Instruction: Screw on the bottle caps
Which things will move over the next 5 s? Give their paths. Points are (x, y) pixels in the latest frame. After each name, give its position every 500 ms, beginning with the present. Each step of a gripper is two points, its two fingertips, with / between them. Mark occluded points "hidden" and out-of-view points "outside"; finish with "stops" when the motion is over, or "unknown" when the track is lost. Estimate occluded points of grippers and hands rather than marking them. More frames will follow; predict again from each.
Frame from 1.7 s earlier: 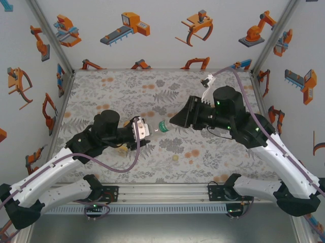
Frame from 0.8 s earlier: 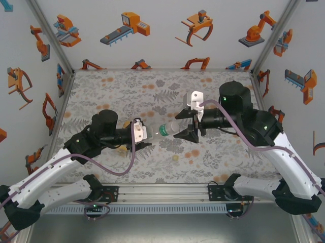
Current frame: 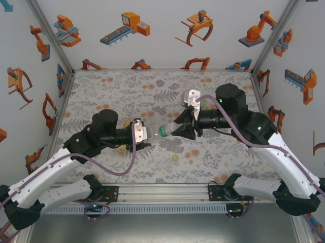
clear bottle with green label: (154, 133) (155, 131) (155, 130) (156, 129) (161, 124) (173, 114) (186, 104) stops
white bottle cap: (173, 128) (173, 125) (173, 123) (173, 122) (174, 121) hidden hidden (187, 91) stops
robot's left gripper: (153, 130)/(154, 142) (152, 127)/(154, 139) (151, 126)/(154, 138) (152, 125)/(155, 137) (152, 124)/(155, 136) (149, 118)/(155, 135) (133, 111)/(147, 122) (132, 114)/(146, 122) (131, 115)/(146, 123) (130, 116)/(144, 123) (124, 124)/(138, 127)
robot's right gripper: (169, 126)/(170, 117) (173, 109)/(178, 110) (175, 107)/(180, 110) (173, 109)/(180, 114) (174, 109)/(179, 113) (180, 100)/(187, 103) (185, 83)/(193, 84) (183, 82)/(190, 82) (181, 84)/(190, 83) (182, 73)/(193, 73) (190, 91)/(201, 92)

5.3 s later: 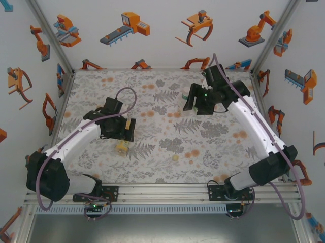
bottle with yellow label: (126, 136) (126, 136) (126, 136) (126, 136) (127, 135) (127, 134) (129, 117) (135, 112) (143, 114) (150, 115) (150, 112)
robot's left gripper: (119, 130)/(134, 131) (119, 137)/(131, 137) (119, 136)/(131, 137) (119, 136)/(131, 136) (122, 139)/(133, 139) (126, 139)/(131, 138) (128, 120)/(133, 120) (135, 110)/(139, 112) (148, 117)/(151, 121) (150, 116)/(153, 120) (149, 113)/(157, 121)
robot's right gripper: (187, 100)/(198, 104) (192, 94)/(201, 104) (198, 78)/(204, 92) (194, 80)/(198, 94) (196, 79)/(198, 93) (195, 83)/(198, 96) (190, 107)/(196, 116) (182, 121)/(189, 125) (164, 106)/(173, 108) (150, 90)/(163, 93) (150, 90)/(159, 93)

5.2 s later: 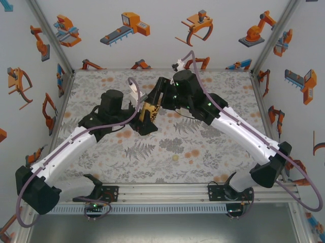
bottle with yellow label: (150, 111) (150, 110) (148, 108) (145, 106) (145, 105) (137, 106) stops
robot's left gripper: (151, 112)/(158, 120) (153, 113)/(159, 119) (151, 115)/(157, 120) (143, 112)/(150, 116) (145, 113)/(151, 117) (137, 111)/(144, 115) stops
robot's right gripper: (150, 89)/(160, 92) (151, 88)/(161, 92) (167, 90)/(177, 94) (178, 109)/(188, 112) (177, 140)/(185, 139) (169, 144)/(176, 143) (171, 147)/(177, 146) (171, 148)/(177, 148) (171, 149)/(177, 148) (171, 151)/(176, 150) (172, 148)/(175, 148)

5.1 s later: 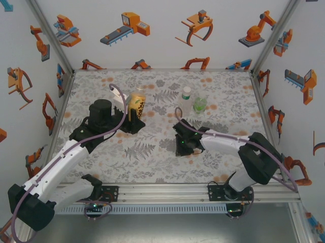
yellow bottle cap: hidden hidden hidden (180, 149) (190, 164) (191, 167) (191, 167) (191, 168) (191, 168) hidden hidden
robot's right gripper: (176, 147)/(180, 147) (187, 143)/(194, 145) (187, 143)/(192, 144) (180, 140)/(183, 141) (187, 139)/(191, 142) (190, 145)/(196, 147) (187, 156)/(196, 155) (187, 157)/(194, 157) stops

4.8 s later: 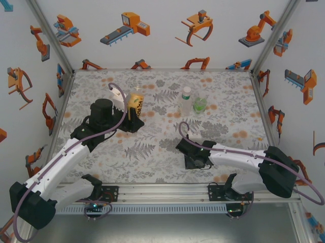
bottle with yellow label: (135, 106) (136, 106) (141, 115) (139, 127) stops
robot's left gripper: (135, 112)/(143, 114) (136, 113)/(144, 115) (141, 119)/(147, 125) (139, 127)/(142, 137) (137, 126)/(139, 138) (137, 125)/(139, 137) (136, 126)/(138, 137) (137, 126)/(139, 138) stops
robot's right gripper: (187, 158)/(194, 158) (188, 157)/(194, 157) (183, 131)/(189, 131) (173, 110)/(178, 107) (164, 114)/(164, 107) (157, 120)/(157, 112) (156, 120)/(155, 112) (155, 121)/(154, 113) (153, 125)/(152, 117) (156, 126)/(155, 118) (156, 125)/(155, 117)

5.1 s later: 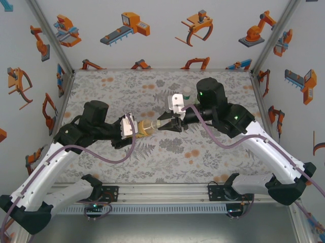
yellow bottle cap: (158, 124) (158, 124) (158, 124) hidden hidden hidden hidden hidden hidden hidden (157, 130)
robot's right gripper: (156, 125)/(155, 117) (156, 125)/(155, 117) (155, 125)/(154, 117) (154, 129)/(152, 120) (154, 132)/(152, 124) (155, 132)/(153, 124) (155, 131)/(154, 122) (154, 132)/(153, 123) (153, 133)/(152, 124) (154, 135)/(152, 126) (151, 131)/(152, 123)

